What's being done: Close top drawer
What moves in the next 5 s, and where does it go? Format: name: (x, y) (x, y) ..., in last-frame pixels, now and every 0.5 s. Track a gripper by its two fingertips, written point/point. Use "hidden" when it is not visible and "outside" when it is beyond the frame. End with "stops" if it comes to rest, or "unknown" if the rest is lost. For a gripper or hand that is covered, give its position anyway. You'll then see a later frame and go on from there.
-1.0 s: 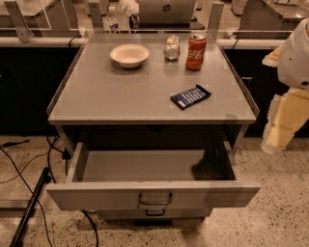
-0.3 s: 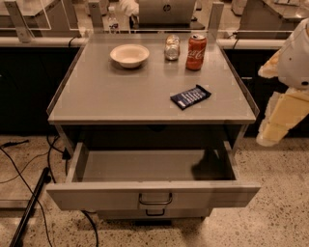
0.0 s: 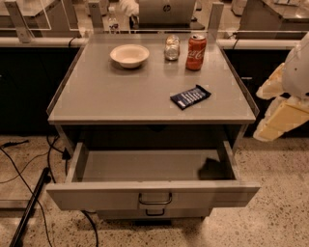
robot gripper with yellow fingers: (258, 94)/(257, 137) (246, 131)/(246, 147) (232, 162)/(231, 167) (216, 189)/(216, 196) (218, 194)/(218, 200) (222, 202)/(221, 208) (221, 201)/(219, 207) (222, 202)/(221, 207) (217, 197)/(216, 203) (212, 192)/(211, 197) (206, 187)/(204, 192)

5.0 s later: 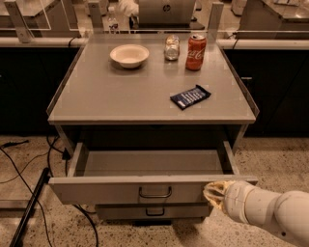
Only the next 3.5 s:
gray drawer with metal handle: (154, 171) (154, 165) (153, 160) (153, 155) (153, 151) (153, 147) stops
robot gripper with yellow fingers: (206, 187)/(204, 192) (199, 181)/(198, 186) (195, 175)/(193, 180) (191, 169)/(189, 174) (188, 165)/(186, 170) (185, 160)/(183, 165) (183, 159)/(181, 164) (186, 161)/(184, 166)

